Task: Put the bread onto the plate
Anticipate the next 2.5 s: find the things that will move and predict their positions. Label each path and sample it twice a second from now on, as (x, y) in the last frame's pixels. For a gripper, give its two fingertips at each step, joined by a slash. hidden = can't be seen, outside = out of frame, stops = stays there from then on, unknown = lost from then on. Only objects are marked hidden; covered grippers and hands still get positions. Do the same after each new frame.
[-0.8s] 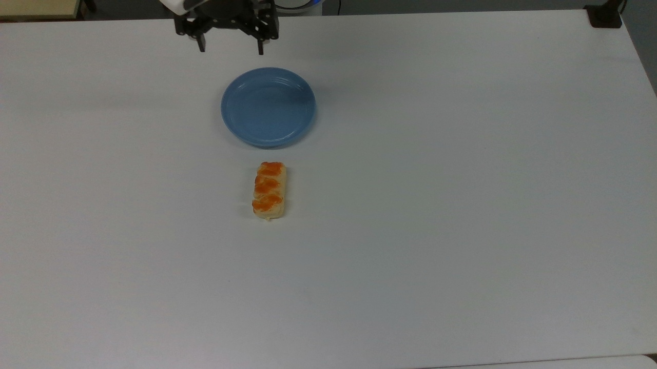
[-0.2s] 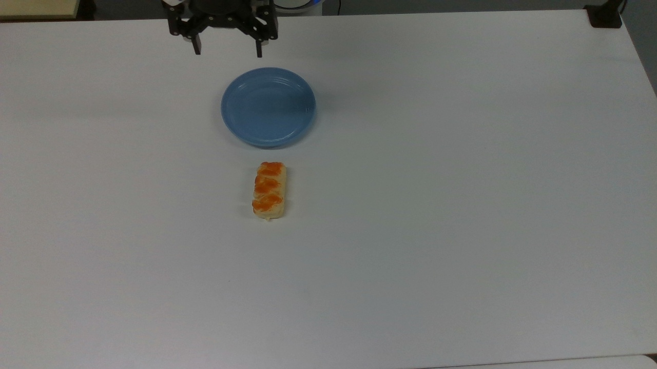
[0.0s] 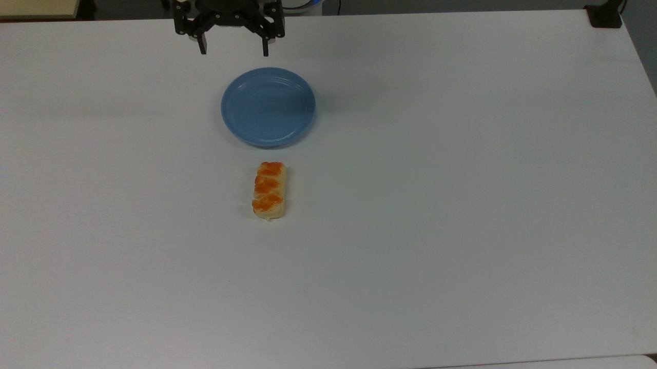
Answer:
golden bread: (270, 191) (270, 191) (270, 191) (266, 185) (261, 142) (265, 105)
gripper: (207, 50)/(262, 51) (218, 132)/(270, 134) (247, 185)/(291, 188) (257, 189)/(276, 190) (251, 139)/(271, 138) (253, 103)/(276, 99)

